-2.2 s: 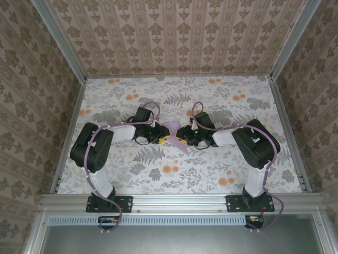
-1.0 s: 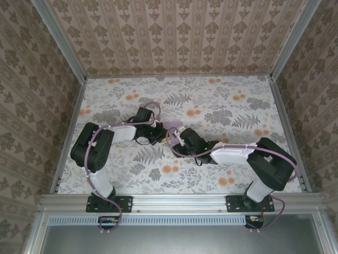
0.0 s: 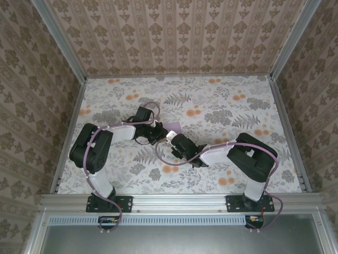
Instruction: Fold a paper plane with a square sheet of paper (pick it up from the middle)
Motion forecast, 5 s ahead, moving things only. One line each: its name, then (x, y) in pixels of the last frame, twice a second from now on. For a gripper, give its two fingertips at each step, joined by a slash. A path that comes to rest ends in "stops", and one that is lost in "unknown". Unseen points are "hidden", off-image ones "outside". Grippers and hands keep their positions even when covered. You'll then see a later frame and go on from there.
purple folded paper: (174, 133) (170, 134) (167, 136) (164, 138) (163, 140) (163, 141) (163, 142) (164, 141) (164, 141) (163, 142) (161, 144)
robot's left gripper: (169, 137)/(169, 137) (160, 133)/(163, 129) (143, 135)/(151, 126) (142, 139)/(152, 129) (149, 140)/(159, 133) (156, 140)/(164, 134) (157, 141)/(164, 135) (157, 142)/(163, 137) (157, 143)/(163, 138) (157, 143)/(162, 138) (151, 144)/(158, 137)
robot's right gripper: (175, 144)/(178, 141) (176, 143)/(176, 142) (172, 142)/(173, 142) (167, 143)/(167, 143) (166, 146)/(166, 146) (166, 148)/(167, 148) (165, 149)/(168, 148) (164, 147)/(167, 147) (164, 149)/(168, 146) (165, 147)/(166, 146) (163, 149)/(163, 148)

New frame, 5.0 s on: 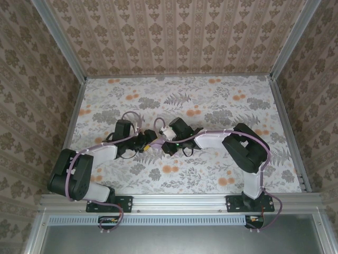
purple folded paper: (161, 144) (162, 140) (163, 137) (162, 136) (162, 136) (162, 136) (162, 137) (160, 138) (158, 140) stops
robot's left gripper: (151, 144)/(158, 137) (148, 146)/(155, 139) (153, 141)/(157, 137) (157, 144)/(159, 142) (158, 143)/(159, 141) (158, 143)/(159, 141) (156, 141)/(158, 139) (151, 139)/(152, 137) (152, 137)/(153, 135) (153, 139)/(154, 138) (153, 142)/(154, 140)
robot's right gripper: (163, 149)/(163, 149) (163, 147)/(163, 147) (171, 142)/(173, 142) (166, 146)/(171, 142) (163, 146)/(167, 142) (162, 148)/(166, 142) (164, 143)/(165, 142) (163, 143)/(163, 142) (157, 144)/(158, 144) stops

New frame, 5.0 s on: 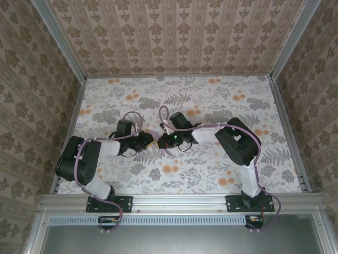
robot's right gripper: (157, 146)/(158, 146) (158, 148)/(161, 147) (160, 152)/(163, 149) (161, 152)/(162, 150) (161, 152)/(162, 151) (161, 148)/(161, 148) (161, 150)/(161, 150) (160, 150)/(160, 150) (160, 150)/(161, 150) (162, 153)/(165, 152) (162, 154)/(164, 153)

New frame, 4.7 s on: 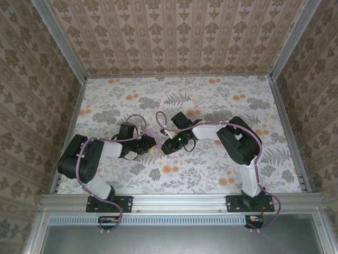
robot's right gripper: (162, 153)/(164, 152) (163, 153)/(164, 153) (163, 152)/(164, 152) (164, 152)/(164, 152) (164, 152)/(165, 152) (164, 146)/(165, 146) (160, 152)/(160, 152) (162, 151)/(162, 151) stops

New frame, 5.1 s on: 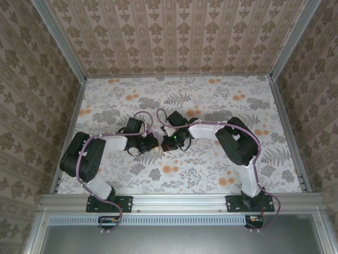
robot's left gripper: (157, 146)/(158, 145) (158, 145)/(158, 145) (158, 145)/(158, 145) (157, 143)/(159, 142) (154, 141)/(155, 140) (148, 139)/(150, 138) (131, 132)/(132, 131) (140, 126)/(141, 125) (150, 140)/(150, 140) stops
robot's right gripper: (163, 150)/(163, 150) (171, 156)/(171, 156) (164, 148)/(164, 148) (164, 150)/(164, 150) (164, 150)/(164, 150) (165, 151)/(165, 151) (166, 151)/(166, 151) (166, 152)/(166, 152) (164, 151)/(165, 151) (156, 143)/(156, 143) (164, 150)/(164, 150)

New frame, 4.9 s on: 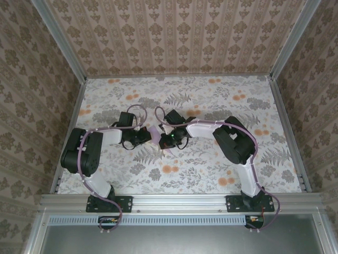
purple folded paper: (155, 138) (157, 138) (156, 140) (156, 141) (155, 142) (158, 139) (165, 131) (176, 127) (171, 135) stops
robot's left gripper: (150, 139)/(150, 139) (151, 138)/(151, 138) (144, 135)/(155, 131) (147, 141)/(160, 137) (147, 144)/(154, 140) (148, 144)/(152, 142) (153, 135)/(153, 135) (170, 129)/(170, 129) (167, 139)/(167, 139) stops
robot's right gripper: (161, 148)/(161, 148) (176, 157)/(176, 157) (180, 138)/(191, 137) (188, 138)/(203, 138) (188, 138)/(204, 138) (188, 138)/(204, 138) (191, 136)/(206, 136) (187, 133)/(200, 134) (177, 140)/(184, 140) (171, 143)/(176, 143) (171, 145)/(177, 145)

